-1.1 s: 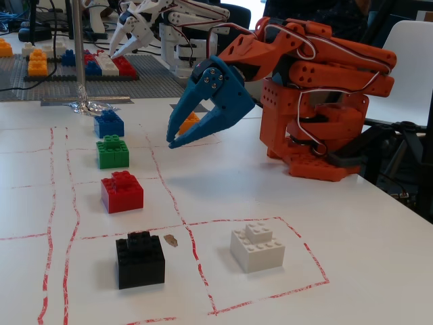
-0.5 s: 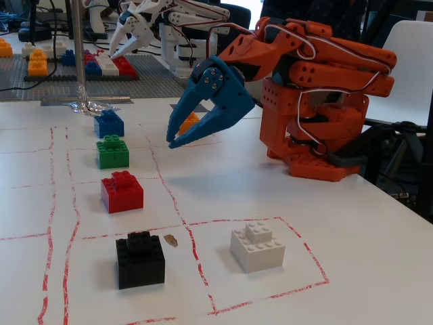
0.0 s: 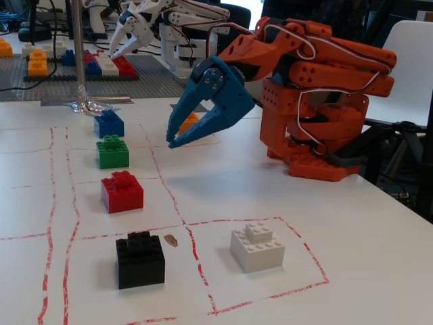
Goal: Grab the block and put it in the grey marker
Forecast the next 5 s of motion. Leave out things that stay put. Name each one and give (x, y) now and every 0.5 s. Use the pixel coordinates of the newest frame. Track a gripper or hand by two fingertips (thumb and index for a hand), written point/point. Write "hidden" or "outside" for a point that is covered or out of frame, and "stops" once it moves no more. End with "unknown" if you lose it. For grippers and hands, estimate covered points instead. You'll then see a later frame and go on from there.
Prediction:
green lego block: (112, 152) (112, 152) (112, 152) (112, 152) (113, 152) (115, 151) (116, 151) (124, 141) (143, 117) (161, 92) (175, 87)
human hand: outside outside outside outside outside outside outside (49, 57)/(64, 62) (45, 51)/(56, 58) (41, 45)/(49, 53) outside
gripper: (176, 148)/(176, 148) (189, 155)/(189, 155) (160, 122)/(156, 117) (166, 134)/(149, 116) (150, 143)/(135, 124) (142, 153)/(130, 136) (140, 160)/(131, 148) (144, 152)/(137, 142) (165, 111)/(158, 104) (176, 90)/(174, 85) (184, 91)/(182, 84)

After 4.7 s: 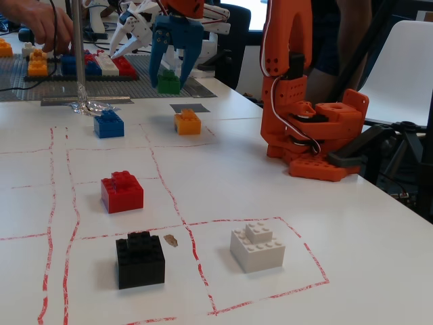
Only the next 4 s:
green lego block: (168, 83) (179, 90) (190, 97) stops
human hand: (40, 43)/(46, 51) outside outside outside (45, 51)/(62, 53) (47, 50)/(63, 51) (49, 49)/(65, 50) (44, 55)/(69, 60) (44, 57)/(71, 65)
gripper: (180, 93)/(178, 87) (189, 90)/(187, 83) (200, 104)/(196, 98) (201, 109)/(197, 102) (218, 109)/(210, 104) (193, 91)/(185, 85) (157, 113)/(157, 113) (160, 136)/(160, 136) (169, 148)/(169, 148)

